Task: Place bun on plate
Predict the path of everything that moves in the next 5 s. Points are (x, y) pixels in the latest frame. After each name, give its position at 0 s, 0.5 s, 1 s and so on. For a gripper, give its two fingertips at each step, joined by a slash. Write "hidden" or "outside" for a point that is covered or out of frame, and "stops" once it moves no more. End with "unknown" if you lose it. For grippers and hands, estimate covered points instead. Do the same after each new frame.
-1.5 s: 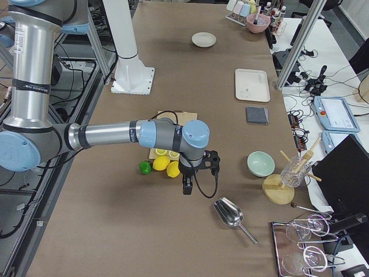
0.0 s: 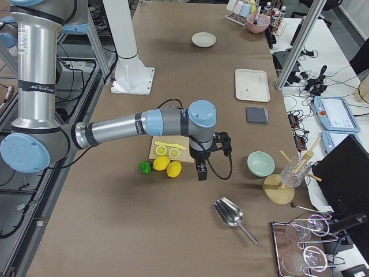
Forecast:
round cream plate: (204, 40) (204, 40) (204, 40) (204, 40) (204, 40) (204, 40) (204, 40) (206, 43) (208, 46) (207, 59) (205, 70)
robot's left gripper: outside outside outside outside/(214, 3) (214, 14)/(211, 18) (208, 29)/(205, 32) (205, 32)/(203, 34) (205, 34)/(205, 34) (207, 37)/(207, 37) (208, 52)/(208, 52) (202, 68)/(202, 68)
robot's right gripper: (197, 159)/(201, 178) (201, 158)/(206, 177) (202, 156)/(207, 174) (201, 143)/(204, 160) (202, 130)/(202, 145) (201, 124)/(201, 139) stops

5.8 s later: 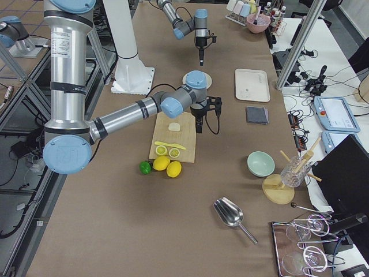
small pale bun: (174, 127) (174, 127) (174, 127) (174, 127) (174, 127) (174, 126) (175, 125) (180, 116) (185, 106) (190, 99) (194, 91)
robot's left gripper: (202, 64)/(201, 65) (215, 35)/(214, 38) (223, 14)/(221, 19) (224, 11)/(222, 16) (223, 11)/(221, 15) (222, 10)/(220, 15) stops
robot's right gripper: (200, 118)/(200, 133) (194, 114)/(192, 127) (185, 114)/(183, 126) (176, 119)/(175, 131) (174, 123)/(173, 132) (174, 123)/(173, 130) (174, 123)/(174, 129) (179, 118)/(178, 122) (190, 96)/(189, 100) (197, 79)/(196, 82) (197, 74)/(194, 81)

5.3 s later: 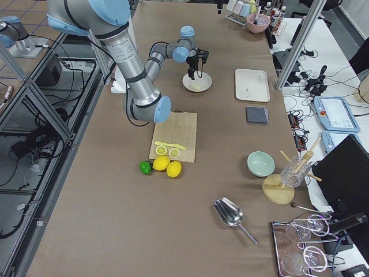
robot's left gripper: (221, 8)/(219, 13) outside/(221, 0) outside outside outside outside outside outside outside outside outside
robot's right gripper: (197, 71)/(193, 80) (200, 66)/(196, 76) (212, 75)/(209, 86) (220, 94)/(219, 107) (220, 132)/(222, 148) (194, 174)/(194, 194) (185, 182)/(184, 203) (183, 185)/(182, 207) stops

